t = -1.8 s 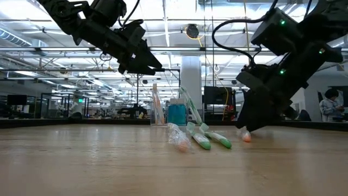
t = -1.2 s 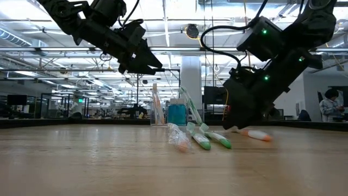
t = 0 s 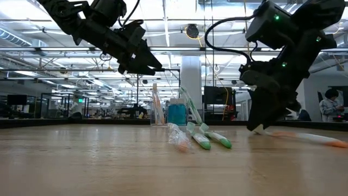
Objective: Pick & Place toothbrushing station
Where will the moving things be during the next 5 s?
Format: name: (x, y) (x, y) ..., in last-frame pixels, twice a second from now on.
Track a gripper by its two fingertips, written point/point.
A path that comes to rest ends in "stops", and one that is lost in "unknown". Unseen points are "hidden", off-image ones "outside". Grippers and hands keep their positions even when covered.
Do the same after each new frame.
orange and white toothbrush: (299, 137) (302, 137) (310, 130) (273, 95) (237, 61) (210, 36) (210, 37) (210, 39) (194, 39) (165, 56) (163, 72)
robot's left gripper: (156, 73)/(162, 67) (156, 73)/(162, 67) (156, 73)/(162, 66) (156, 73)/(162, 66) (168, 44)/(172, 33) (179, 26)/(182, 17) (202, 23)/(207, 9) (203, 22)/(206, 17) (193, 19)/(193, 18) (166, 42)/(166, 41) (161, 71)/(162, 71)
robot's right gripper: (249, 123)/(255, 126) (257, 128)/(263, 130) (255, 127)/(257, 128) (213, 79)/(214, 82) (194, 17)/(195, 19) outside/(196, 0) outside/(195, 1) (194, 1)/(195, 3) (203, 4)/(204, 10) (219, 1)/(221, 9) (219, 3)/(220, 11)

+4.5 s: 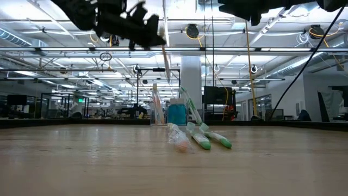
orange and white toothbrush: (165, 56) (163, 72) (161, 87) (158, 102) stops
green and white toothbrush: (215, 137) (215, 137) (215, 137) (215, 137) (215, 137) (215, 137) (215, 137) (215, 137) (220, 136) (233, 136) (246, 135)
robot's left gripper: (166, 42)/(166, 41) (161, 71)/(162, 71) (162, 83)/(163, 83) (162, 87)/(163, 86) (159, 89)/(166, 85) (169, 60)/(173, 51) (169, 31)/(170, 19) (169, 34)/(171, 22) stops
robot's right gripper: (219, 1)/(221, 9) (219, 3)/(220, 11) (220, 5)/(221, 12) (220, 5)/(221, 12) (220, 5)/(221, 12) (220, 2)/(221, 10) outside/(201, 5) (198, 94)/(205, 97) (198, 120)/(207, 122) (199, 126)/(207, 126) (201, 127)/(207, 128)

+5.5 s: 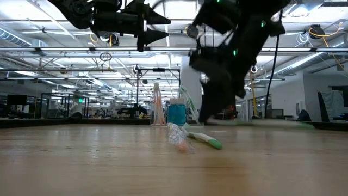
green and white toothbrush: (258, 123) (237, 77) (219, 76) (208, 72) (197, 68) (191, 86) (191, 99) (191, 104) stops
robot's right gripper: (202, 113)/(204, 114) (197, 59)/(198, 60) (199, 46)/(200, 48) (199, 54)/(201, 55) (193, 47)/(194, 48) (186, 71)/(187, 72) (183, 77)/(185, 78) (184, 84)/(186, 85) (183, 72)/(188, 76) (187, 37)/(184, 49) (194, 75)/(194, 91)

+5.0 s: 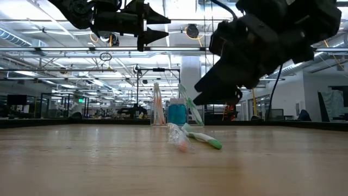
green and white toothbrush: (202, 137) (211, 137) (220, 137) (225, 135) (222, 136) (219, 137) (219, 137) (221, 127) (224, 110) (223, 95) (207, 85)
robot's right gripper: (194, 75)/(194, 91) (182, 104)/(185, 120) (220, 96)/(222, 109) (206, 111)/(214, 113) (193, 123)/(203, 126) (186, 112)/(197, 117) (184, 125)/(194, 128) (189, 128)/(193, 128) (187, 106)/(187, 106) (189, 77)/(189, 77) (189, 62)/(189, 62)

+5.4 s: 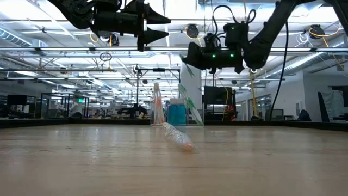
green and white toothbrush: (194, 77) (190, 93) (189, 99) (190, 101) stops
plastic-wrapped orange toothbrush: (179, 138) (179, 138) (179, 138) (179, 138) (179, 138) (179, 138) (179, 138) (179, 138) (179, 138) (176, 137) (159, 136)
robot's left gripper: (169, 33)/(171, 21) (169, 33)/(171, 21) (169, 33)/(171, 21) (169, 33)/(171, 21) (169, 33)/(171, 21) (169, 32)/(171, 20) (169, 38)/(171, 25) (166, 28)/(162, 7) (167, 105)/(177, 90) (162, 117)/(176, 113) (164, 133)/(179, 131)
robot's right gripper: (186, 62)/(186, 62) (184, 77)/(184, 77) (181, 84)/(182, 84) (179, 70)/(183, 73) (192, 38)/(193, 45) (234, 8)/(229, 17) outside/(246, 8) (253, 0)/(247, 9) (253, 1)/(246, 10) (250, 7)/(245, 15) (253, 3)/(247, 10)

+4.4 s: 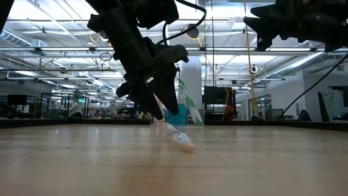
plastic-wrapped orange toothbrush: (179, 138) (162, 136) (145, 135) (139, 122) (148, 90) (158, 58) (161, 65) (162, 79) (162, 85) (163, 92) (164, 97)
robot's left gripper: (162, 117)/(176, 113) (164, 133)/(179, 130) (165, 133)/(178, 131) (176, 121)/(178, 120) (181, 29)/(181, 29) (171, 24)/(171, 24) (160, 43)/(160, 43) (167, 63)/(167, 63) (168, 72)/(168, 72) (169, 73)/(170, 72) (164, 63)/(170, 58)
robot's right gripper: (250, 9)/(244, 17) (253, 3)/(247, 10) (252, 4)/(246, 11) (252, 4)/(246, 12) (252, 4)/(246, 12) (249, 10)/(244, 17) (249, 10)/(244, 17) (245, 15)/(242, 22) (245, 19)/(242, 25) stops

